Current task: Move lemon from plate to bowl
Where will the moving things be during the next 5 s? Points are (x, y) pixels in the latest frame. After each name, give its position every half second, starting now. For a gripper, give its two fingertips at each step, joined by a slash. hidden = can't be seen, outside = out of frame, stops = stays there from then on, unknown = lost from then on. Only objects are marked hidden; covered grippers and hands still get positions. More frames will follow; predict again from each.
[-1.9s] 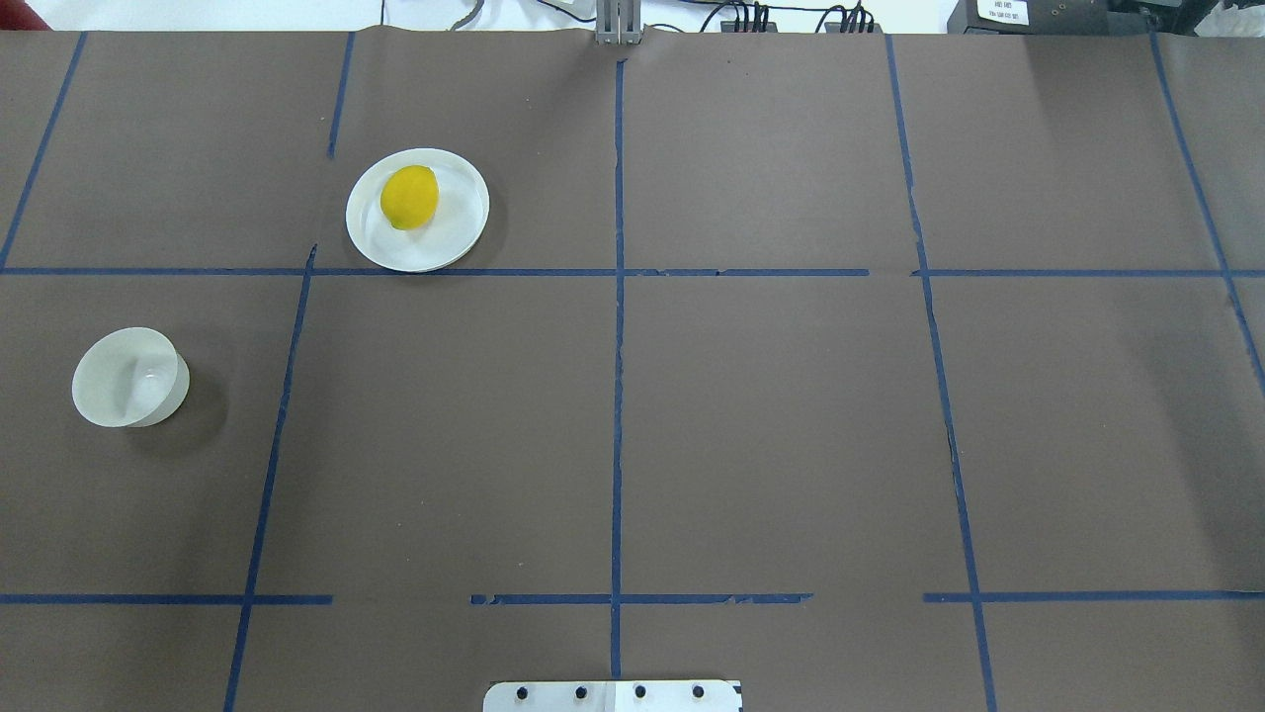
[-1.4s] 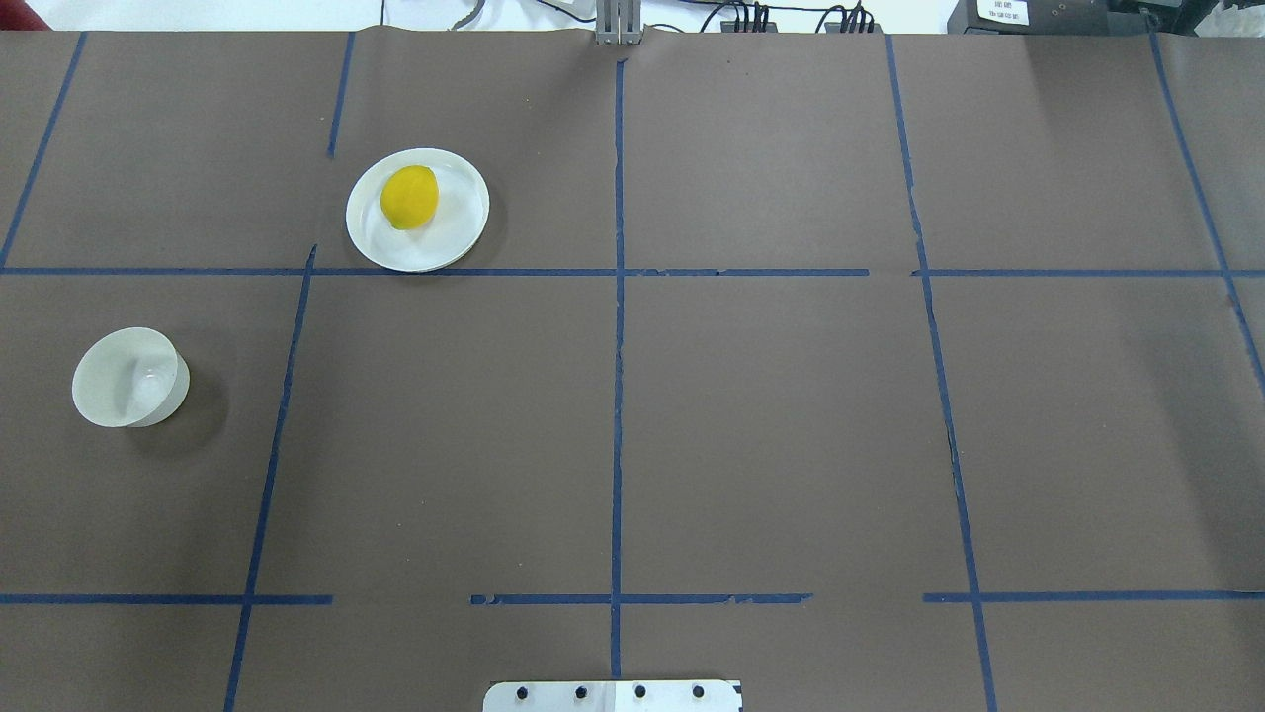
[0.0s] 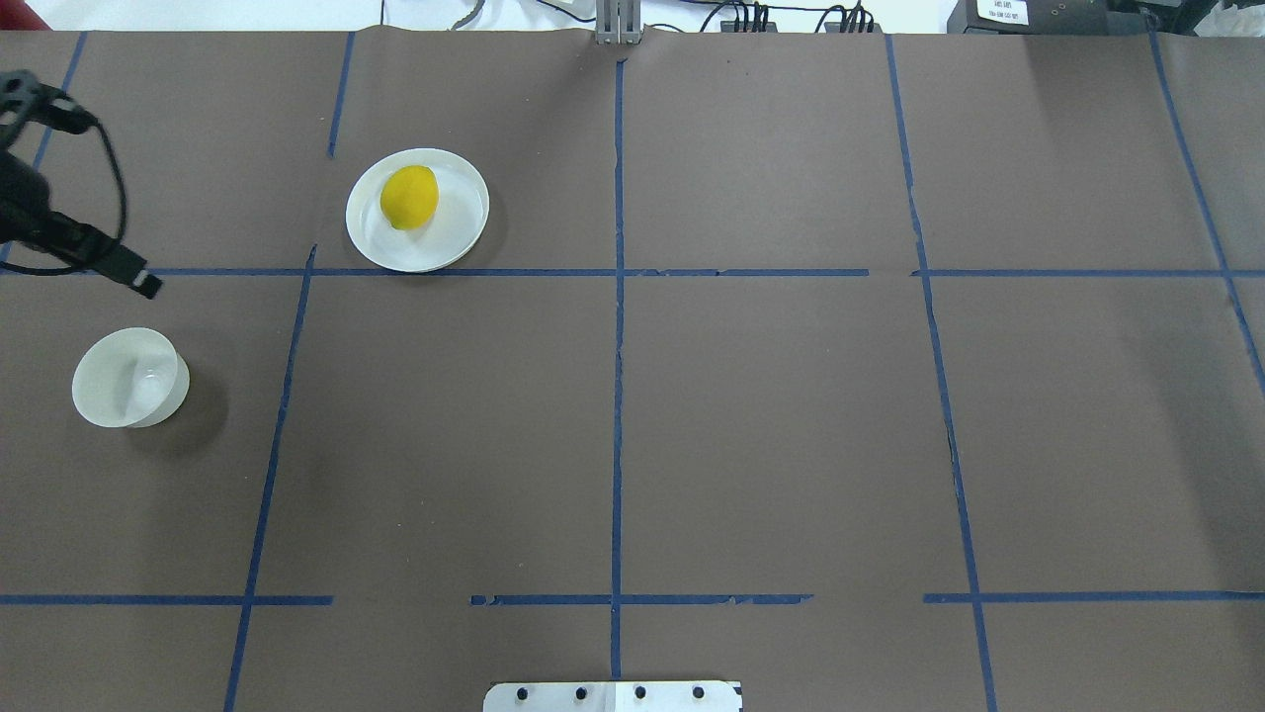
yellow lemon: (409, 196) (409, 196) (409, 196) (409, 196) (409, 196) (409, 196) (405, 194) (204, 300) (128, 352) (115, 369) (122, 380)
black robot gripper: (150, 297)/(158, 281) (378, 271)/(390, 252) (414, 222)/(426, 202) (431, 202)/(443, 180) (433, 207)/(445, 186) (429, 213)/(440, 189) (426, 212)/(434, 191) (226, 326)/(234, 306) (148, 382)/(158, 362) (136, 396)/(146, 376) (133, 403)/(145, 384)

